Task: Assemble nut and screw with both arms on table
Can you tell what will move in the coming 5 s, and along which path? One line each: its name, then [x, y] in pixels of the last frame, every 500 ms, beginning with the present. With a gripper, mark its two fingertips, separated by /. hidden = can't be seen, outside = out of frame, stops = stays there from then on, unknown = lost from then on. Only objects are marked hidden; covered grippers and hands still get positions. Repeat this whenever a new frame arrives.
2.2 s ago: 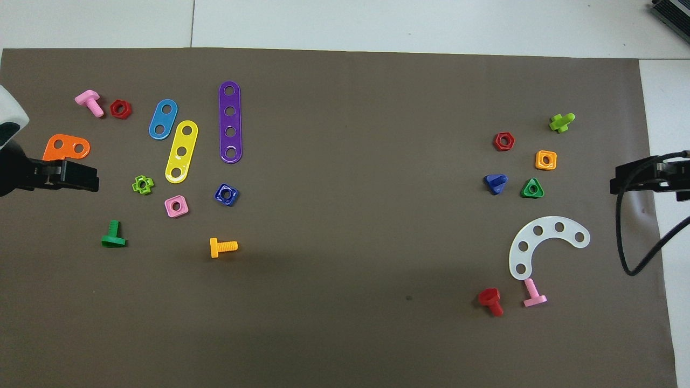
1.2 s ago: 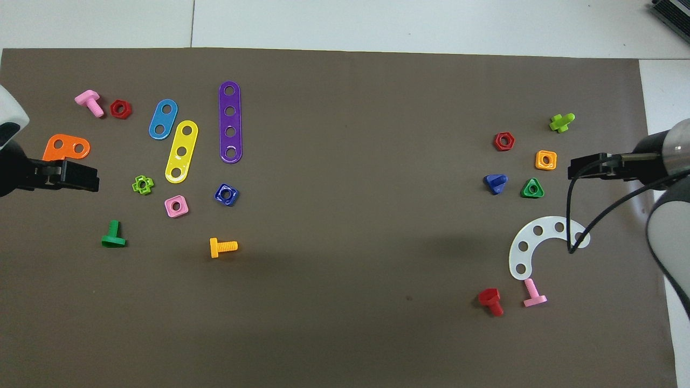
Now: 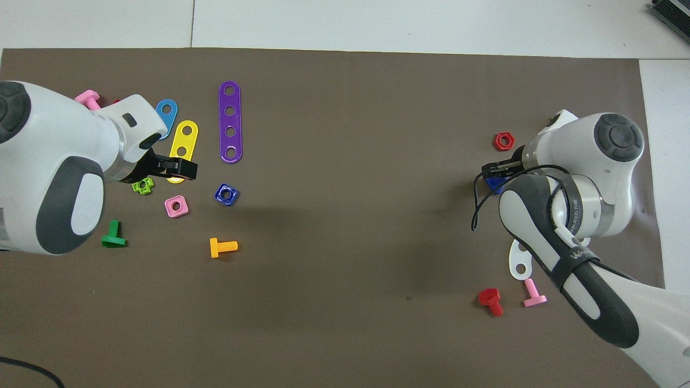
blue square nut: [226, 195] [226, 195] [226, 195] [226, 195] [226, 195] [226, 195] [226, 194] [225, 186] [223, 174] [236, 176] [271, 179]
blue triangular-head screw: [496, 183] [496, 183] [496, 183] [496, 183] [488, 174] [438, 158] [373, 172] hidden hidden [331, 196] [331, 196]
robot's left gripper: [189, 172]/[145, 167] [222, 176]/[184, 168] [238, 190]/[206, 179] [239, 197]/[211, 183] [237, 203]/[211, 188] [235, 202]/[214, 190] [232, 199]/[217, 190] [230, 191]/[214, 183] [231, 181]/[214, 175] [245, 179]/[226, 178] [283, 176]/[264, 180]
robot's right gripper: [513, 169]/[488, 173] [508, 175]/[488, 178] [505, 175]/[488, 178] [500, 177]/[492, 178] [501, 170]/[494, 171] [437, 146]/[429, 145] [371, 168]/[363, 167] [339, 185]/[331, 185] [342, 190]/[323, 187] [427, 164]/[382, 153] [549, 150]/[498, 141]

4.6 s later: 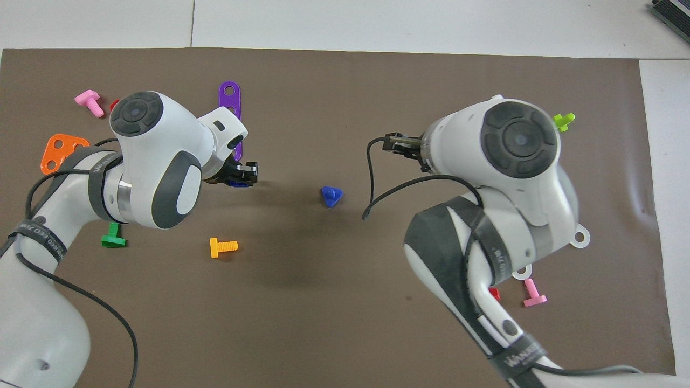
blue square nut: [238, 177] [277, 180] [314, 184] [331, 188] [333, 190] [333, 192] stops
robot's left gripper: [251, 178]/[232, 178] [289, 177]/[270, 180] [329, 181]/[310, 186] [340, 185]/[321, 190] [342, 188]/[323, 193] [341, 191]/[322, 196] [341, 193]/[323, 198] [343, 195]/[324, 200] [343, 192]/[323, 198] [341, 188]/[316, 195] [267, 142]/[241, 149]
robot's right gripper: [447, 157]/[402, 147] [563, 154]/[512, 144] [652, 172]/[590, 162] [658, 173]/[596, 164] [655, 174]/[593, 165] stops

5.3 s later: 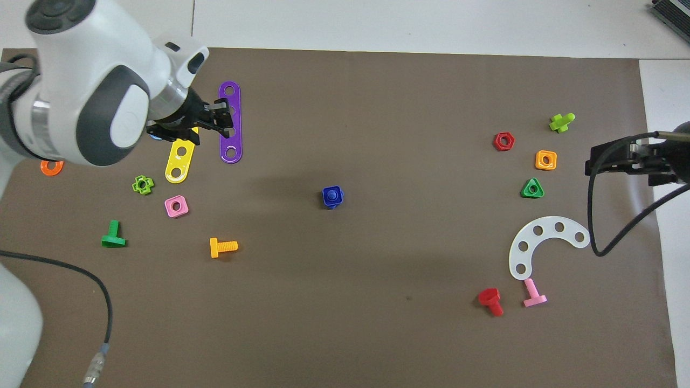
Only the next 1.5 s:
robot's left gripper: [188, 126]/[159, 132] [113, 148]/[77, 151] [83, 149]/[22, 154] [75, 154]/[12, 156]

